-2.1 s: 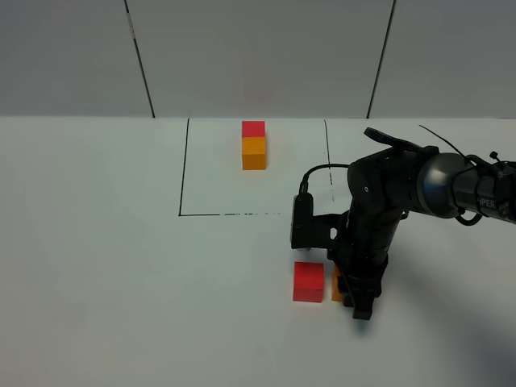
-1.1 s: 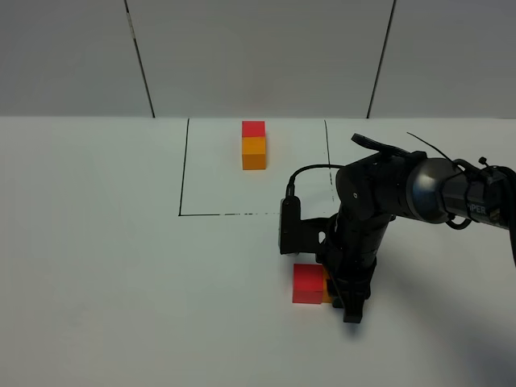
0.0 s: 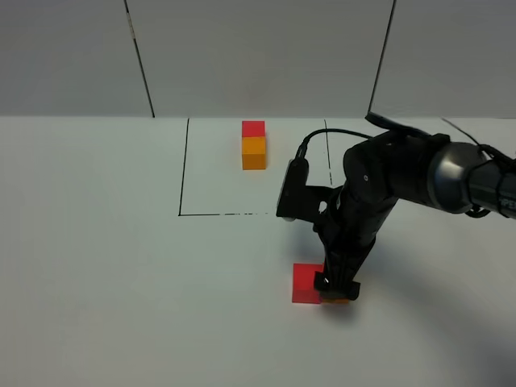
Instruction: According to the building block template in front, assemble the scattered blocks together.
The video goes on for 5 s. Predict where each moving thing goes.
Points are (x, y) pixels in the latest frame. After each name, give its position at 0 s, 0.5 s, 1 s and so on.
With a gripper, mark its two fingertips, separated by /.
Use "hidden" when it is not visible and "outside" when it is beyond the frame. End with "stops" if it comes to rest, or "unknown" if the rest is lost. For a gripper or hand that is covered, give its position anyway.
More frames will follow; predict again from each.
red cube: (307, 283) (307, 283) (307, 283) (307, 283) (307, 283) (307, 283) (307, 283) (307, 283) (304, 277) (296, 263) (288, 249)
orange cube: (337, 283) (337, 283) (337, 283) (337, 283) (337, 283) (337, 283) (337, 283) (337, 283) (333, 280) (324, 273) (315, 266)
black robot gripper: (328, 298)/(327, 234) (377, 263)/(370, 213) (426, 229)/(413, 192) (434, 224)/(420, 188) (390, 256)/(380, 203) (350, 283)/(345, 219) (328, 298)/(327, 234) (323, 312)/(322, 247) (315, 315)/(319, 255) (305, 300)/(316, 252) (294, 285)/(312, 250)

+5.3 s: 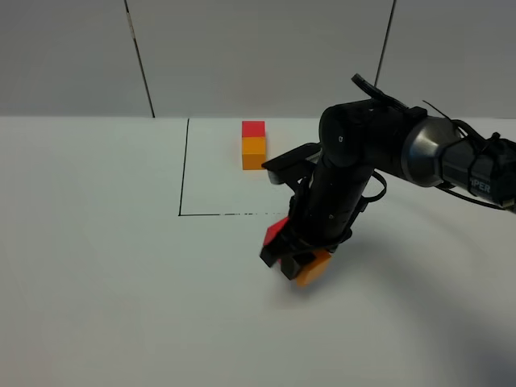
red cube: (283, 240) hidden hidden hidden hidden hidden (268, 252) stops
orange cube: (309, 262) (282, 257) (281, 264) (279, 270) (276, 275) (272, 277) stops
black robot gripper: (288, 276)/(310, 248) (262, 263)/(301, 256) (262, 268)/(300, 265) (260, 275)/(299, 271) (251, 281)/(298, 279) (227, 281)/(302, 282) (261, 244)/(338, 249) (377, 141)/(457, 160) outside outside outside

